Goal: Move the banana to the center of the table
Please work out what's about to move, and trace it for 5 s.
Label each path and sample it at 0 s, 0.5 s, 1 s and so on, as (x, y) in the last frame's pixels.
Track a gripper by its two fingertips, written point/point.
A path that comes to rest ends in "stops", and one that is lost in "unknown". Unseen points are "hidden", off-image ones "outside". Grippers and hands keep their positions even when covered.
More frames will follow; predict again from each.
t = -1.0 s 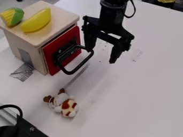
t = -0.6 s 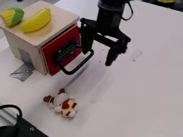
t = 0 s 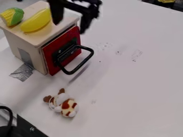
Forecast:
yellow toy banana: (37, 21) (37, 21) (33, 20) (32, 20) (32, 20) (32, 20) (34, 21) (37, 22) (53, 24) (86, 28) (119, 33)
black robot gripper: (57, 24)/(82, 33) (45, 20)/(67, 27) (43, 21)/(62, 26) (42, 10)/(62, 13) (31, 10)/(51, 13) (23, 13)/(42, 16) (26, 18)/(43, 22) (30, 22)/(46, 27) (47, 27)/(61, 33) (80, 33)/(93, 38) (113, 39)/(125, 42)

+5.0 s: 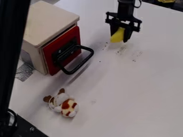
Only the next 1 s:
yellow toy banana: (119, 33) (120, 40) (121, 40)
black robot gripper: (113, 39)/(125, 42) (114, 45)/(127, 49) (114, 28)/(132, 35)

